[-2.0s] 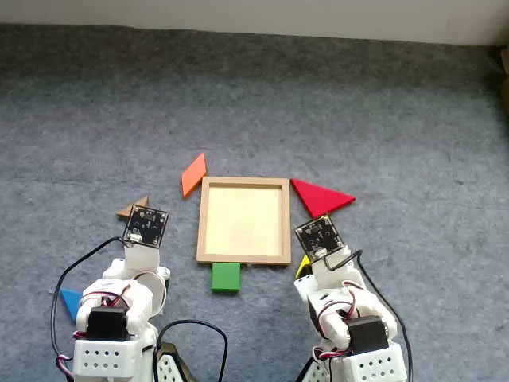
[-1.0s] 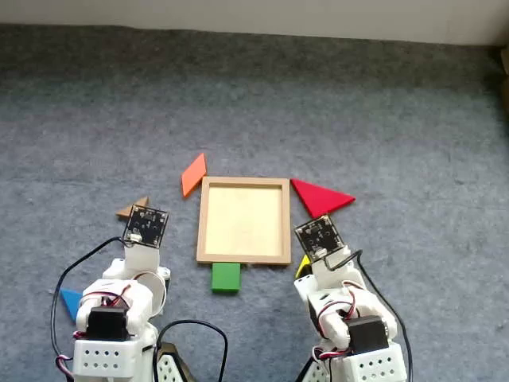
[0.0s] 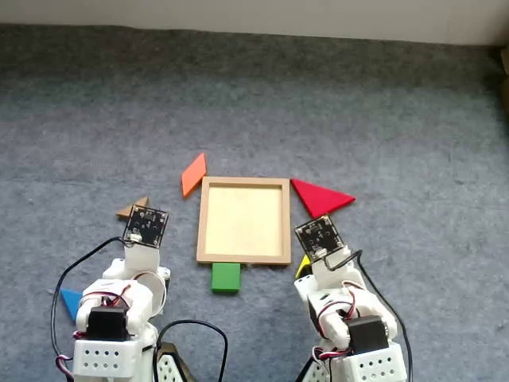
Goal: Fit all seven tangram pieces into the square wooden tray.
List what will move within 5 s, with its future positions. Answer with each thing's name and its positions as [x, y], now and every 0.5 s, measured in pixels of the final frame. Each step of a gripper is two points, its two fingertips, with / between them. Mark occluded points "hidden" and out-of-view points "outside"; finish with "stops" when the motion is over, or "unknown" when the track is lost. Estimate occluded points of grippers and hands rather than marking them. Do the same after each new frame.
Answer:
large red triangle: [321, 198] [321, 198] [321, 198] [321, 198] [321, 198] [321, 199] [323, 202] hidden hidden hidden [338, 212]
right gripper: [311, 267]/[318, 264] [323, 248]/[329, 244] [333, 227]/[339, 224] [337, 209]/[346, 204] [326, 205]/[341, 191] [313, 212]/[335, 190] [313, 214]/[335, 193] [316, 215]/[339, 197] [318, 217]/[342, 201] [320, 220]/[345, 205] [322, 224]/[348, 207]

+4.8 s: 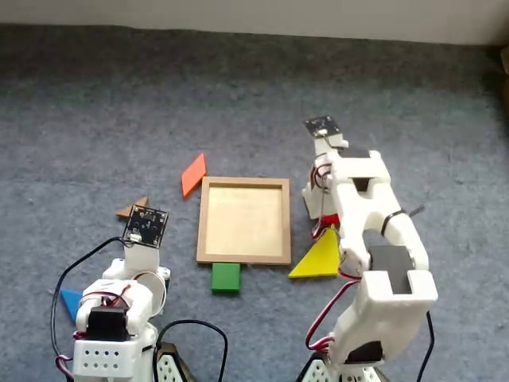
right gripper: [321, 221]/[348, 207] [325, 227]/[349, 208] [328, 232]/[351, 209] [328, 231]/[352, 209] [332, 224]/[355, 204] [330, 225]/[353, 205] [328, 227]/[351, 207] [329, 226]/[351, 208] [330, 225]/[350, 208] [310, 205]/[331, 191] [272, 210]/[296, 202]

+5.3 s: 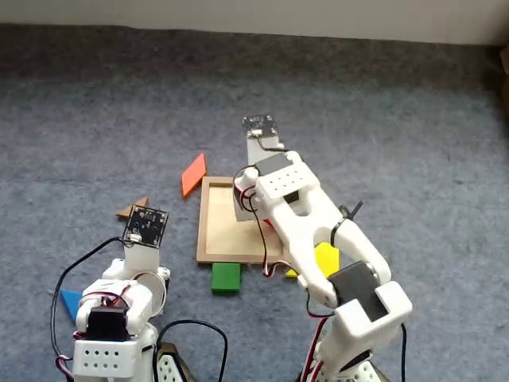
large red triangle: [280, 208] [267, 209] hidden hidden hidden [268, 206] [270, 209] [270, 220] stops
right gripper: [264, 213]/[289, 208] [254, 217]/[279, 211] [256, 221]/[280, 212] [261, 227]/[283, 214] [266, 232]/[286, 216] [261, 208]/[281, 194] [265, 213]/[282, 202] [270, 228]/[286, 216] [277, 230]/[292, 218] [301, 241]/[316, 233] [309, 241]/[326, 238]

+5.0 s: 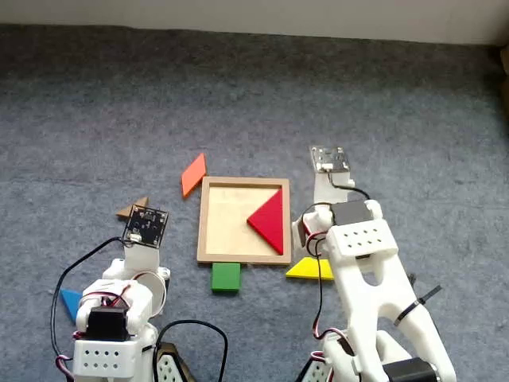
right gripper: [309, 241]/[326, 238] [306, 248]/[328, 252] [305, 246]/[331, 255] [309, 234]/[336, 239] [313, 221]/[341, 224] [314, 215]/[344, 217] [310, 225]/[339, 228] [303, 249]/[327, 259] [297, 256]/[322, 268] stops

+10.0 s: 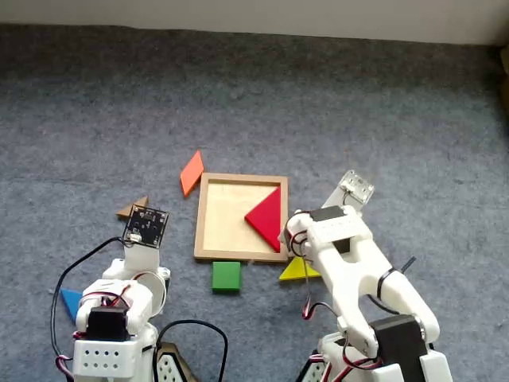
large yellow triangle: [309, 259] [315, 257] [315, 234] [292, 229] [274, 226] [256, 227] [248, 233] [243, 237] stops
right gripper: [298, 254]/[321, 270] [307, 251]/[328, 269] [303, 229]/[325, 245] [282, 229]/[306, 234] [265, 234]/[287, 221] [251, 238]/[265, 213] [247, 243]/[257, 208] [244, 246]/[252, 203] [246, 244]/[256, 202] [247, 236]/[261, 199] [243, 219]/[266, 193]

